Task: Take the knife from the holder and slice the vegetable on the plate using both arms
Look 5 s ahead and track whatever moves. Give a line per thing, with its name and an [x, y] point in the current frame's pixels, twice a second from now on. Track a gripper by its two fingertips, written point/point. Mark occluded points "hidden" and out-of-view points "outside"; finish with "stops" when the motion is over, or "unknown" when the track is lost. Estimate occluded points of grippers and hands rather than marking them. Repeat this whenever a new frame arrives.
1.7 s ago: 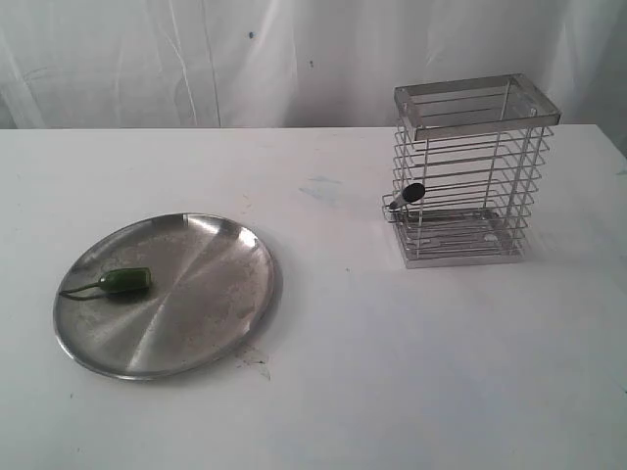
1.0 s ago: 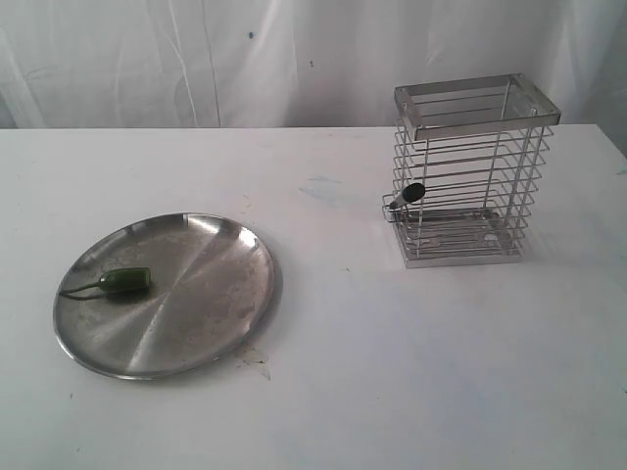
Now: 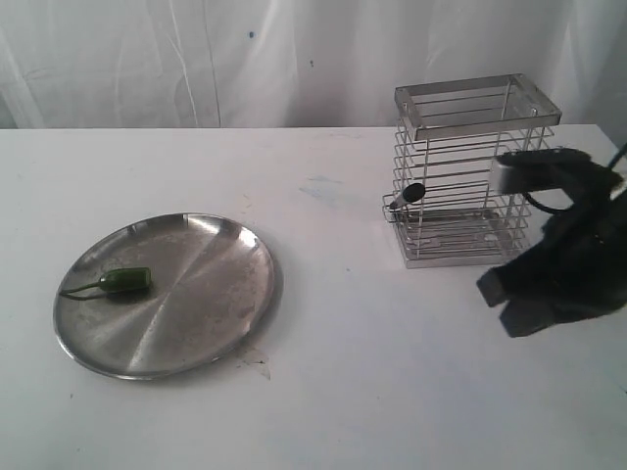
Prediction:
black knife: [408, 196] hidden hidden [408, 196] hidden hidden hidden hidden hidden [411, 201] [432, 174]
wire knife holder: [470, 171] [470, 171] [470, 171] [470, 171] [470, 171] [470, 171] [470, 171] [470, 171] [476, 174] [485, 177] [498, 179]
robot's right gripper: [501, 334]/[501, 334] [387, 230]/[387, 230] [359, 233]/[397, 256] [385, 235]/[425, 251] [381, 191]/[404, 162] [389, 214]/[372, 163] [406, 216]/[385, 169] [418, 219]/[397, 178] [419, 207]/[409, 187] [434, 198]/[426, 178] [453, 168]/[452, 145]

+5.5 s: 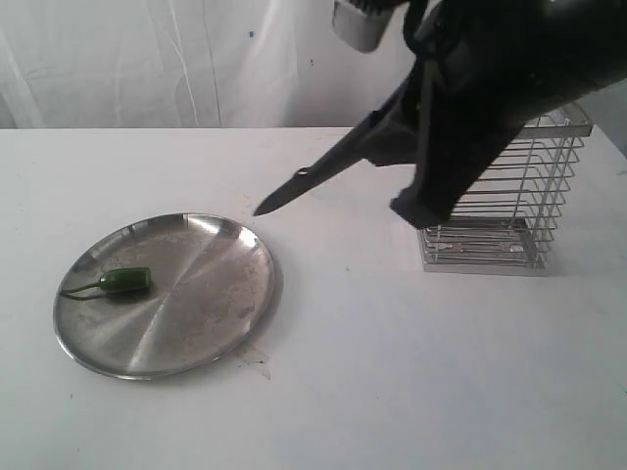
black knife: [326, 163] [170, 155] [100, 163] [226, 219] [238, 244] [231, 308] [223, 330] [218, 332] [218, 330] [221, 335] [220, 337]
robot's right gripper: [369, 165]/[379, 141] [234, 140]/[255, 128] [142, 114]/[173, 113] [253, 217]/[261, 191] [253, 260]/[254, 235] [219, 342]/[222, 318] [230, 367]/[231, 344] [238, 407]/[246, 350] [220, 380]/[250, 321] [291, 299]/[335, 287] [248, 289]/[278, 286]

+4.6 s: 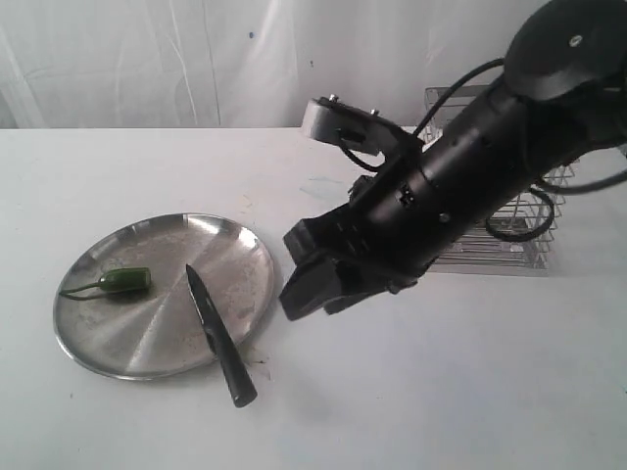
black knife: [220, 337] [220, 337] [221, 336] [221, 336] [221, 336] [220, 337] [220, 337] [210, 338] [191, 337] [193, 305] [224, 266]
robot's right gripper: [278, 321]/[314, 315] [248, 283]/[278, 280] [235, 341]/[282, 345] [230, 376]/[275, 388] [191, 381]/[236, 392] [185, 375]/[232, 384] [181, 383]/[227, 395] [189, 386]/[219, 395] [198, 387]/[212, 392] [222, 370]/[234, 363] [310, 298]/[323, 284]

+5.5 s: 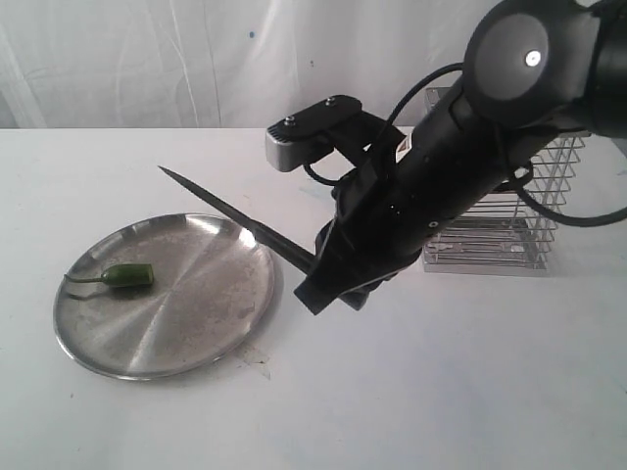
black knife: [265, 237] [265, 263] [260, 263] [263, 248] [277, 245] [286, 237] [294, 235] stops
robot's left gripper: outside outside outside outside/[3, 208] [51, 285]/[53, 288] [82, 235]/[79, 286] [104, 234]/[118, 275] [120, 260]/[125, 302] [124, 267]/[125, 274] [122, 256]/[128, 298] [122, 271]/[125, 310]
robot's right gripper: [310, 297]/[323, 284] [305, 317]/[318, 304] [298, 313]/[312, 300] [295, 298]/[310, 287] [311, 294]/[325, 283] [311, 293]/[325, 282] [321, 283]/[336, 274] stops

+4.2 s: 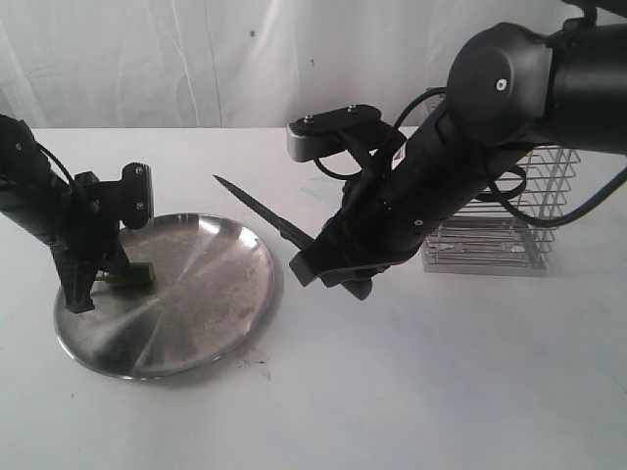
black knife: [294, 236] [294, 236] [294, 236] [294, 236] [294, 236] [294, 236] [294, 236] [290, 239] [266, 254] [229, 271] [199, 286]
green chili pepper: [121, 274] [121, 267] [121, 260] [136, 263] [147, 269] stops
robot's left gripper: [124, 265]/[125, 271] [122, 255]/[128, 300] [121, 277]/[123, 303] [131, 248]/[142, 270] [152, 259]/[162, 281] [148, 260]/[158, 285] [143, 211]/[160, 240] [127, 116]/[130, 117] [128, 113]/[132, 114] [125, 176]/[129, 176] [122, 205]/[126, 205]
robot's right gripper: [319, 284]/[334, 275] [318, 284]/[333, 275] [318, 284]/[333, 275] [318, 284]/[333, 275] [318, 284]/[333, 275] [318, 284]/[333, 275] [318, 284]/[333, 275] [319, 286]/[334, 277] [288, 315]/[303, 306] [202, 323]/[222, 317] [200, 334]/[220, 329]

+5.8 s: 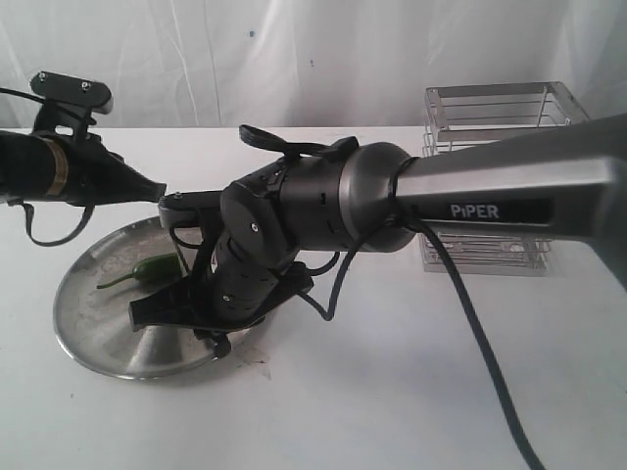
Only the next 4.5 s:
black knife: [197, 292] [192, 296] [191, 296] [190, 294] [192, 302] [196, 302] [200, 303] [203, 305] [205, 307] [208, 310]
robot's left gripper: [135, 179]/[138, 180] [163, 189]/[166, 190] [166, 210]/[169, 211] [170, 232]/[173, 232] [171, 231]/[174, 231] [180, 260]/[183, 260] [187, 247]/[189, 248] [179, 240]/[182, 240] [174, 234]/[177, 234] [178, 250]/[181, 250]
robot's right gripper: [198, 337]/[217, 332] [193, 342]/[212, 337] [191, 342]/[211, 337] [189, 340]/[209, 335] [191, 345]/[210, 340] [193, 347]/[212, 342] [203, 348]/[222, 342] [208, 344]/[226, 337] [212, 352]/[229, 346] [212, 352]/[229, 346]

